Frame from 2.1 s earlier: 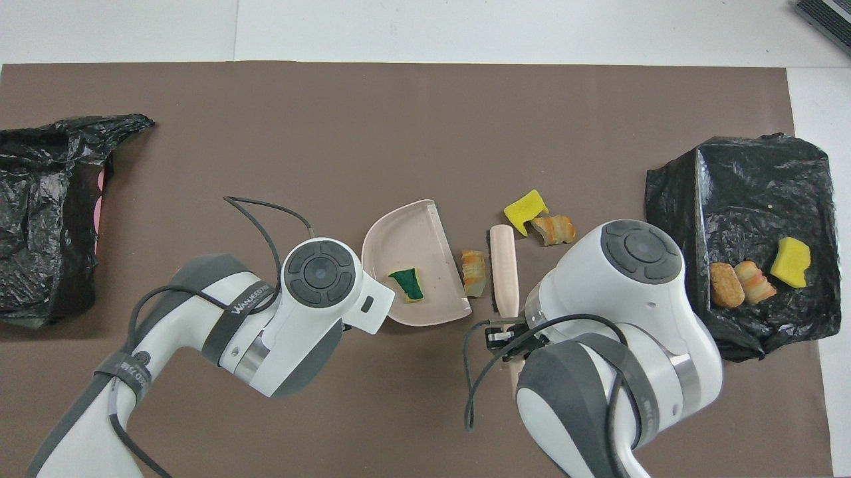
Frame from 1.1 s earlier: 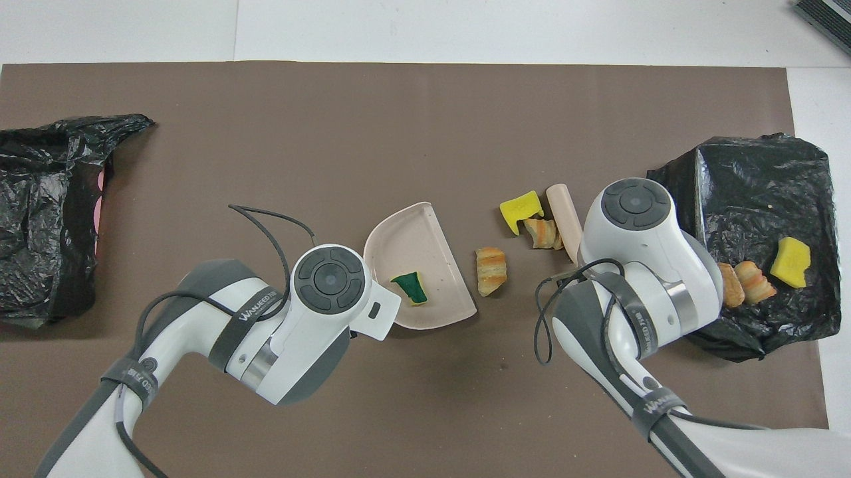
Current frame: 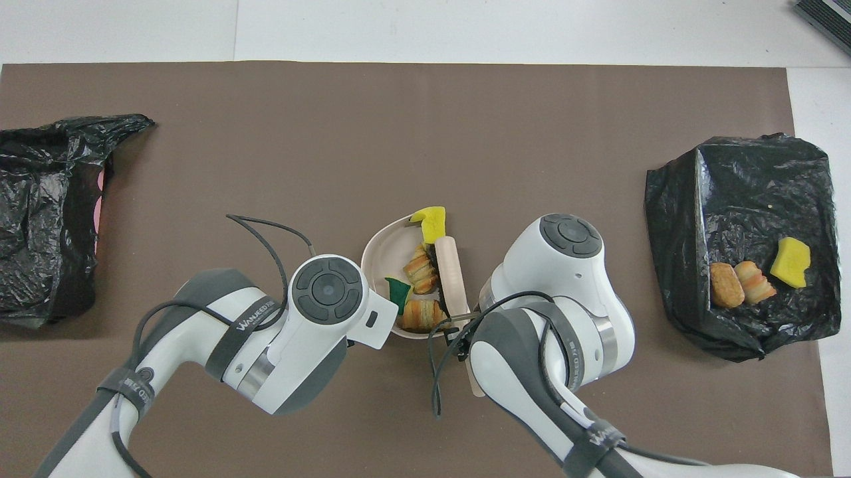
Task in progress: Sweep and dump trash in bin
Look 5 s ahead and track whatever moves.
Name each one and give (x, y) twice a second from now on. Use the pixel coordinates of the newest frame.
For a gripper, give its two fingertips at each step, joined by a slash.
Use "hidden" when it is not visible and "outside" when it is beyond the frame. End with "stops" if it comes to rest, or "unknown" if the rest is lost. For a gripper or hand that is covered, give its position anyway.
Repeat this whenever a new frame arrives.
beige dustpan: (403, 283) (390, 277) (381, 272) (365, 261) (313, 228) (208, 209) (80, 187) hidden hidden hidden hidden
beige hand brush: (460, 316) (474, 314) (496, 294) (523, 289) (473, 347) (463, 389) stops
yellow sponge piece: (429, 223) (424, 230) (418, 238) (404, 230) (360, 196) (261, 180) (122, 155) hidden hidden (8, 189) (20, 157)
green and yellow sponge piece: (398, 292) (386, 288) (377, 283) (361, 272) (313, 240) (209, 221) (75, 206) hidden hidden hidden hidden
larger striped bread piece: (422, 315) (412, 312) (403, 307) (383, 298) (333, 268) (230, 255) (101, 237) hidden hidden (0, 259) (4, 227)
smaller striped bread piece: (422, 271) (411, 267) (403, 263) (388, 252) (341, 220) (242, 205) (109, 185) hidden hidden hidden hidden
robot's left gripper: (336, 317)/(330, 301) (324, 308)/(320, 292) (318, 305)/(314, 289) (294, 284)/(291, 267) (231, 245)/(230, 227) (122, 228)/(122, 209) outside outside outside outside outside
robot's right gripper: (474, 352)/(462, 355) (494, 364)/(479, 367) (516, 325)/(503, 328) (535, 327)/(520, 328) (480, 390)/(465, 390) (473, 428)/(458, 429) (469, 437)/(455, 437) (466, 429)/(450, 429) (486, 391)/(434, 393) (545, 312)/(490, 309) (582, 285)/(521, 278)

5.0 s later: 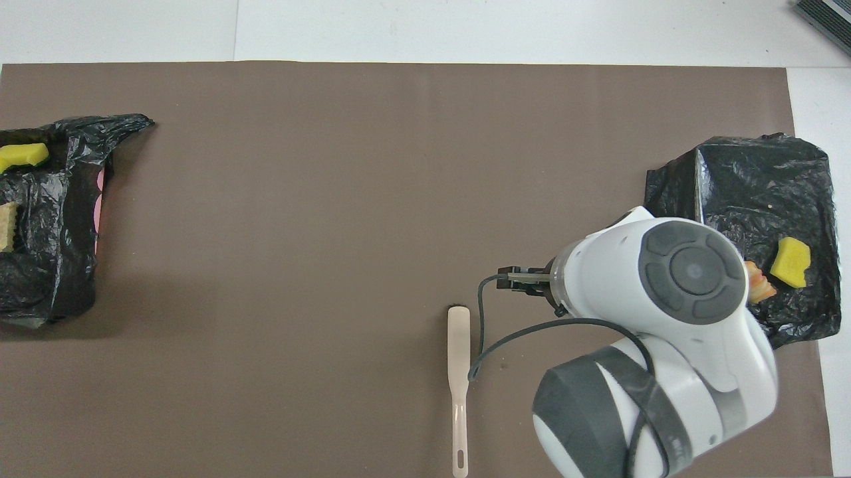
beige dustpan: hidden hidden (33, 179) (153, 155) (257, 148) (358, 145) (396, 151) (424, 155) (447, 167) stops
robot's left gripper: outside outside outside (67, 187)/(60, 169) (214, 203)/(201, 190) (331, 211)/(314, 205) (399, 213)/(381, 212) (443, 215)/(427, 215) (457, 226)/(441, 225) (460, 219)/(429, 218) (394, 195)/(337, 190)
robot's right gripper: (577, 288)/(516, 281) (652, 260)/(584, 248) (716, 248)/(645, 233) (840, 259)/(765, 249) outside/(784, 250) outside/(786, 247) (835, 241)/(759, 237) (839, 241)/(762, 237) (843, 244)/(766, 239) (845, 251)/(770, 244) (842, 252)/(766, 246)

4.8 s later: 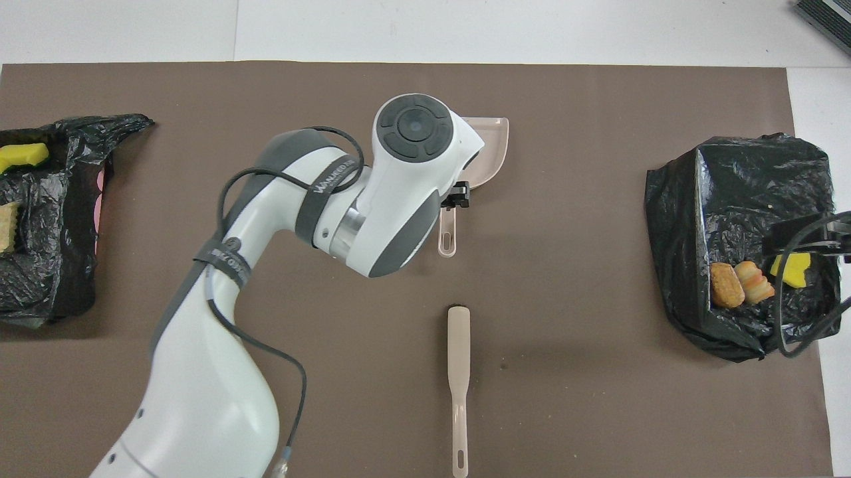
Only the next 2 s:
robot's left gripper: (441, 203)/(388, 202) (290, 197)/(226, 189) (108, 229)/(34, 210) (71, 247)/outside (60, 234)/outside

